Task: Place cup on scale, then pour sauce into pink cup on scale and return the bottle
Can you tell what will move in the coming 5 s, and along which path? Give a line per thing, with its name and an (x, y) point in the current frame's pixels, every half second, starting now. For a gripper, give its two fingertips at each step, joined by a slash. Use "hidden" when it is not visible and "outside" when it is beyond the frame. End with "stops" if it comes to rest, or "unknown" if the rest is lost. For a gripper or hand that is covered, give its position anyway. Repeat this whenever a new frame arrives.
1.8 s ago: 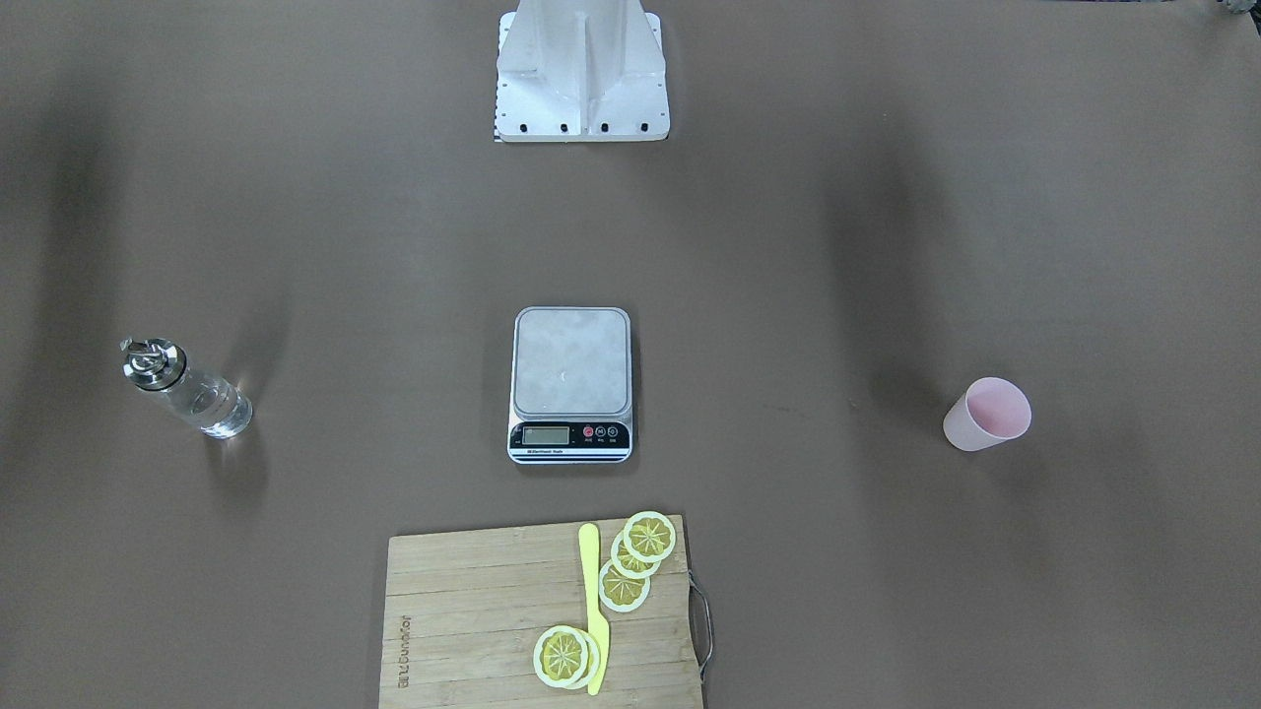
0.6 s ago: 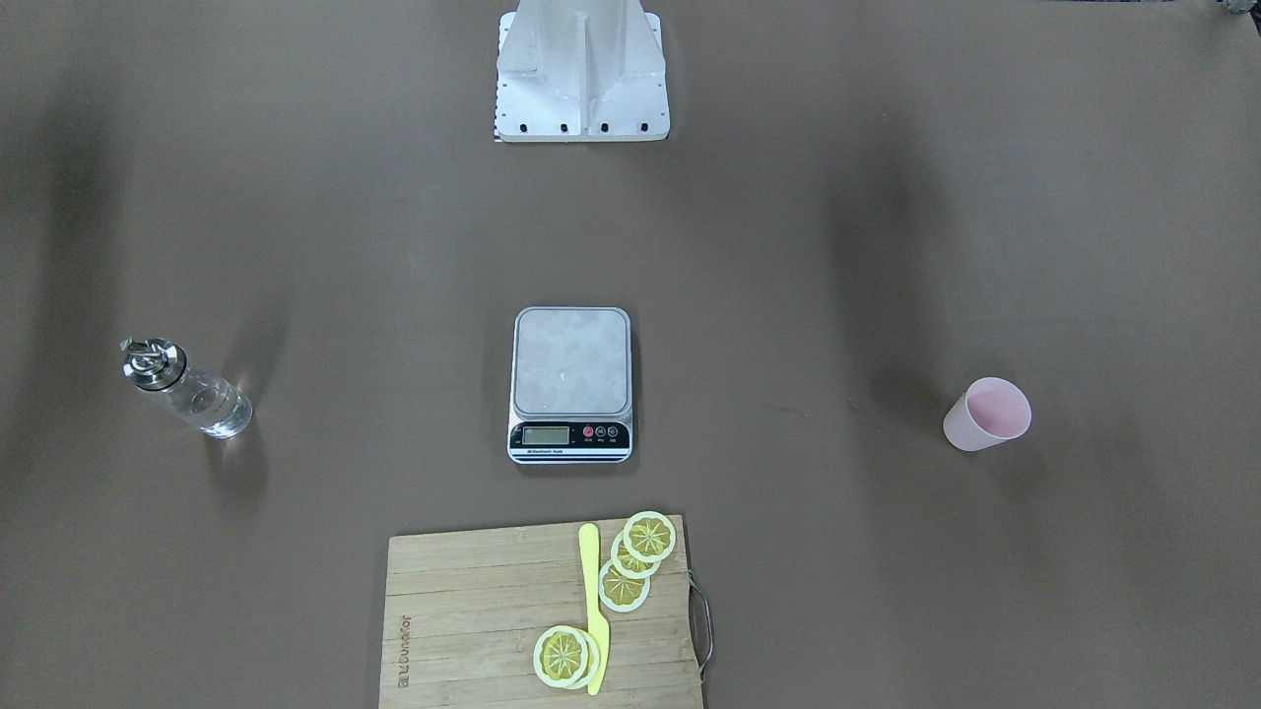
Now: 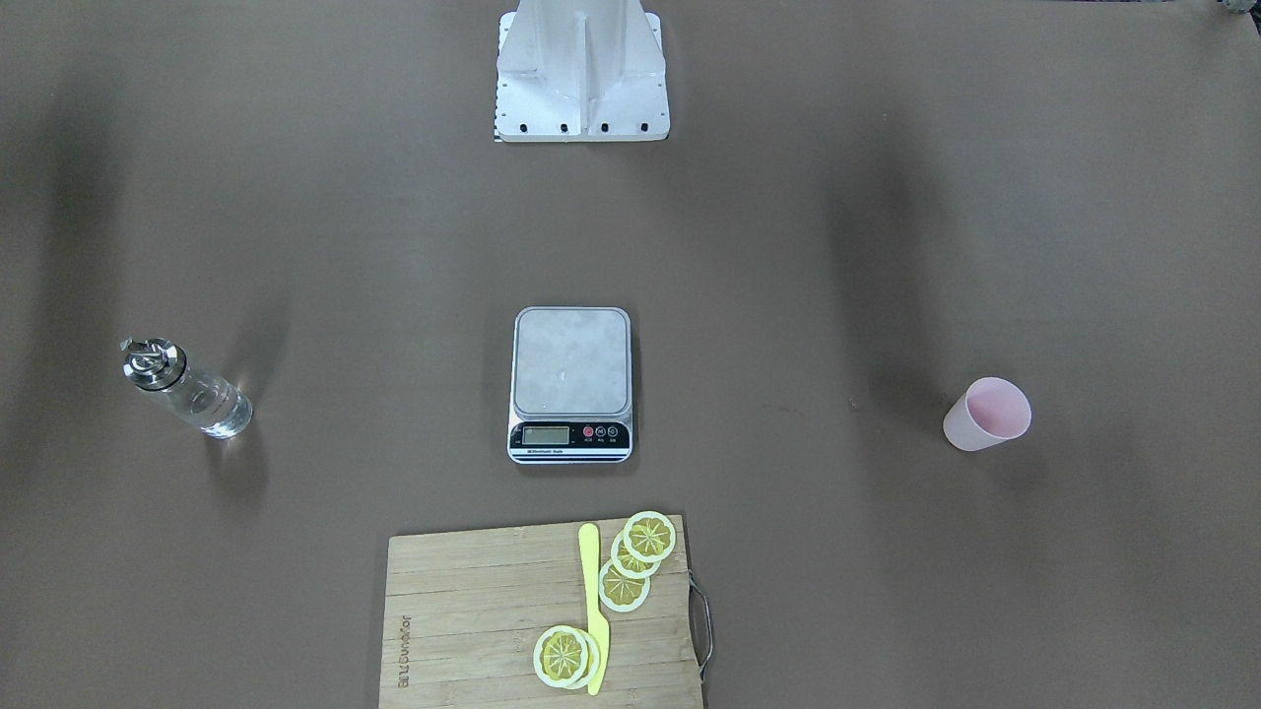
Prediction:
robot's left gripper: outside outside outside outside outside (1259, 303)/(1183, 298) (1140, 376)/(1070, 377) (1100, 409)/(1037, 410) (1069, 407)/(1012, 407) (1051, 415)/(1008, 413) (1018, 416)/(1016, 416)

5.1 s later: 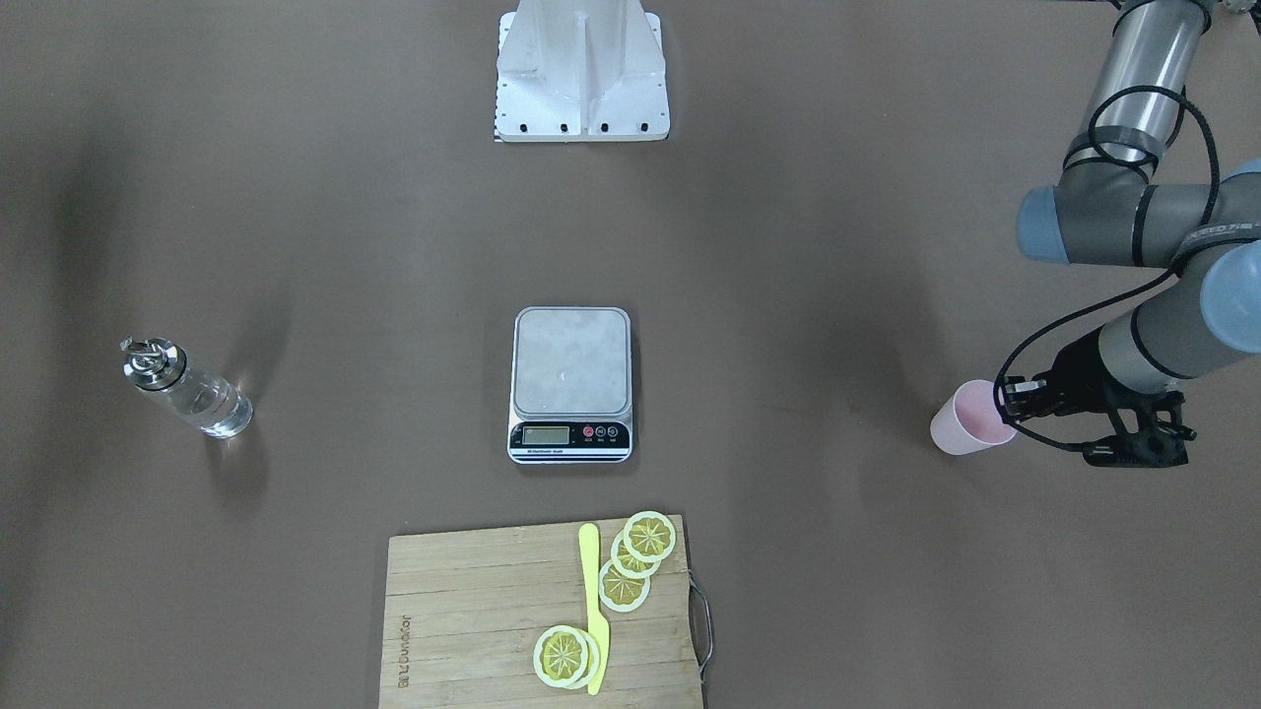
pink plastic cup: (973, 418) (826, 397) (679, 376) (600, 364) (587, 359) (575, 354) stops
robot's left gripper: (1007, 417)/(1005, 417) (858, 407)/(856, 407) (684, 364)/(681, 364) (623, 342)/(621, 342) (609, 342)/(607, 342) (607, 341)/(604, 341) (627, 330)/(578, 330) (725, 297)/(649, 295) (834, 302)/(760, 301) (878, 313)/(803, 312) (888, 316)/(812, 316)
robot's right gripper: outside outside outside outside outside outside outside outside outside outside (25, 255)/outside

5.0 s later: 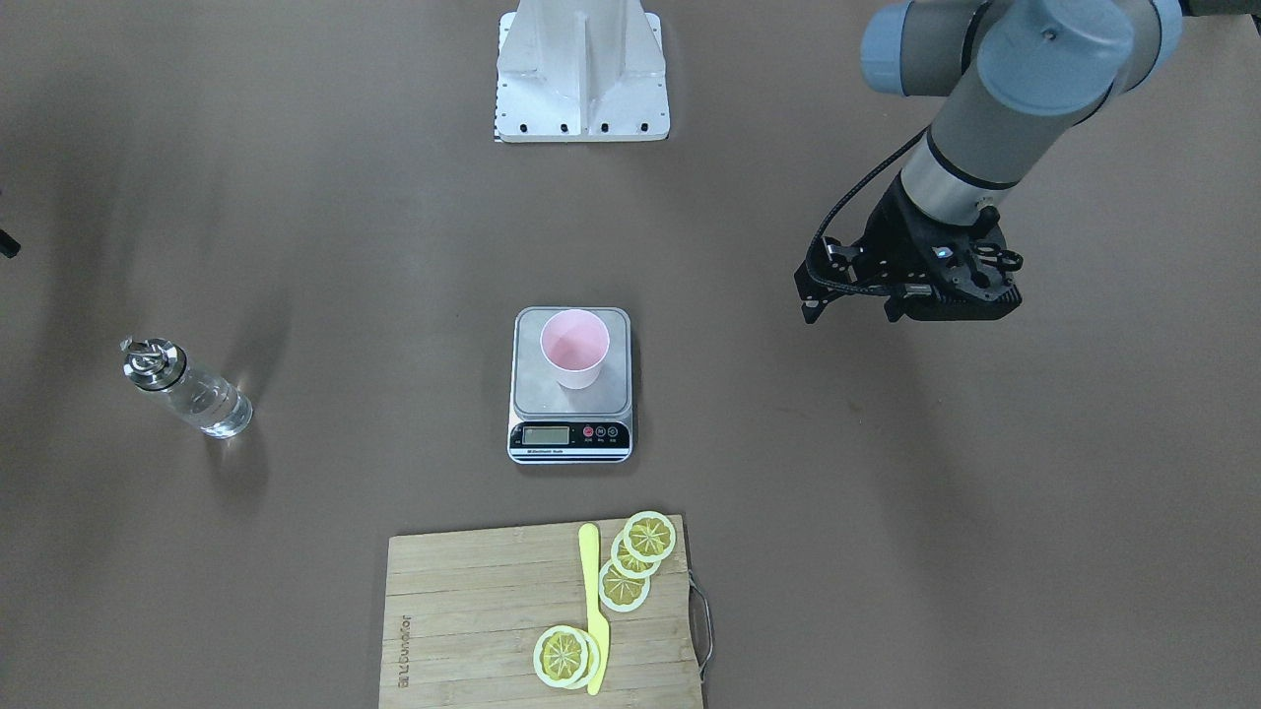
robot's left gripper: (887, 316)/(811, 316) (895, 319)/(819, 320) (906, 322)/(829, 324) (910, 321)/(833, 324) (915, 321)/(837, 325) stops
robot's right gripper: (19, 254)/outside (87, 255)/(10, 300) (112, 278)/(31, 319) (151, 299)/(69, 334) (163, 312)/(88, 347) (177, 333)/(106, 373) (191, 348)/(119, 390) (208, 362)/(139, 406) (222, 374)/(154, 418) (230, 373)/(163, 418) (233, 382)/(171, 424)

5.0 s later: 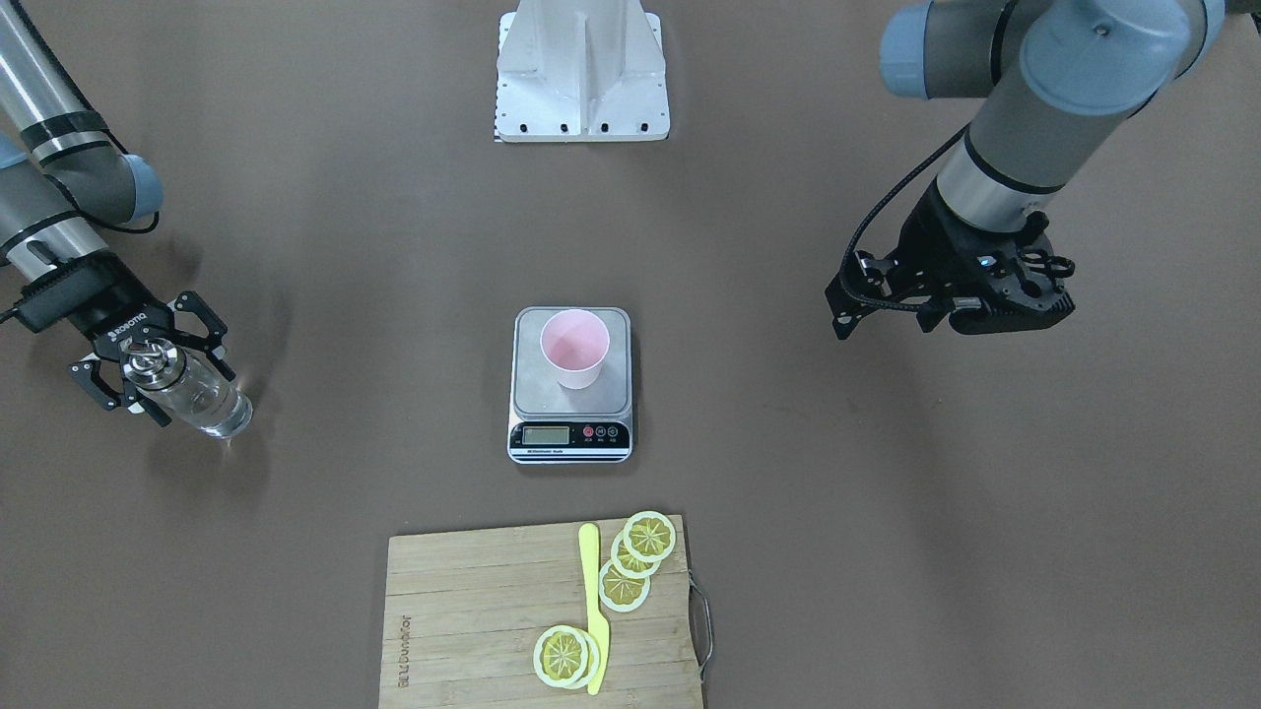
clear glass bottle with metal spout: (191, 390) (195, 391) (199, 392) (237, 381) (306, 361) (375, 340) (406, 327) (423, 316) (430, 311) (431, 316) (439, 327)
robot's left gripper: (919, 326)/(842, 331) (921, 324)/(843, 331) (921, 325)/(843, 331) (923, 324)/(844, 331) (924, 324)/(846, 331) (930, 328)/(852, 335) (941, 333)/(862, 341) (1009, 344)/(927, 347) (1076, 348)/(991, 345) (1127, 347)/(1040, 340) (1149, 338)/(1059, 330)
robot's right gripper: (233, 382)/(170, 424) (239, 392)/(191, 426) (236, 397)/(186, 430) (259, 396)/(211, 429) (310, 402)/(261, 436) (408, 364)/(353, 391) (447, 330)/(392, 350) (461, 331)/(409, 344) (450, 329)/(402, 336) (454, 330)/(409, 336) (464, 345)/(428, 351)

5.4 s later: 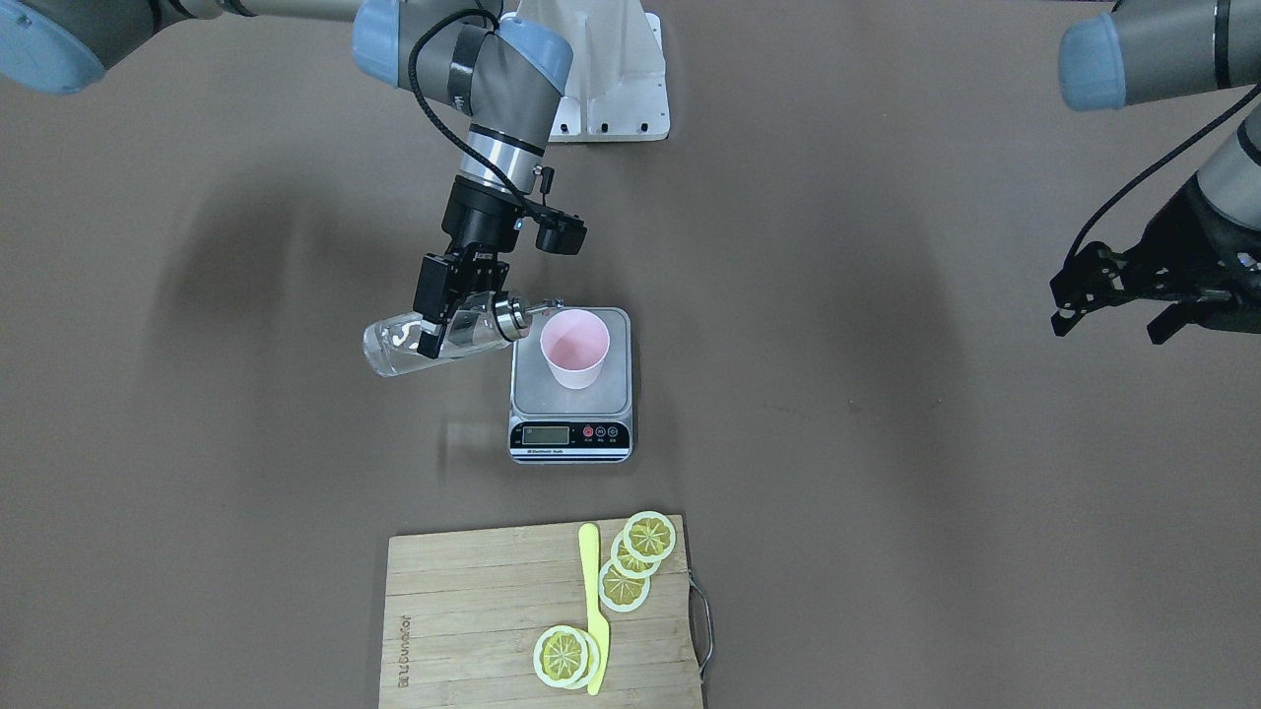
clear glass bottle with metal spout: (445, 335) (435, 337) (437, 342) (441, 348) (437, 350) (432, 347) (425, 341) (419, 335) (385, 335) (305, 339) (200, 343)
robot's right gripper: (457, 350)/(428, 356) (443, 351)/(421, 358) (445, 357)/(429, 366) (442, 361)/(433, 372) (431, 363)/(427, 375) (436, 364)/(431, 375) (448, 372)/(430, 379) (447, 355)/(414, 363) (413, 346)/(362, 359) (337, 361)/(273, 378) (245, 358)/(178, 375)

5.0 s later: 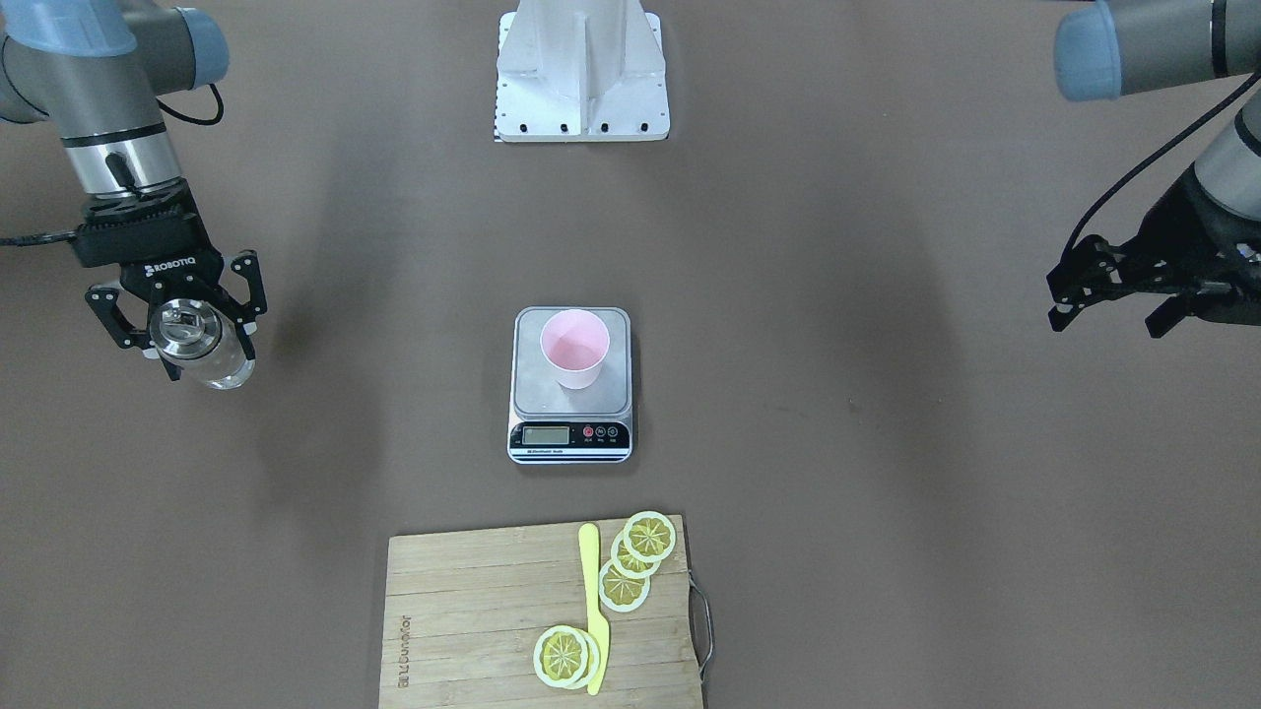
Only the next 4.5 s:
clear glass bottle with metal spout: (203, 343) (149, 350) (107, 362) (73, 377) (43, 390) stops
robot's right gripper: (248, 358)/(182, 376) (198, 360)/(137, 374) (143, 379)/(85, 392) (95, 400)/(36, 413) (77, 406)/(17, 417) stops

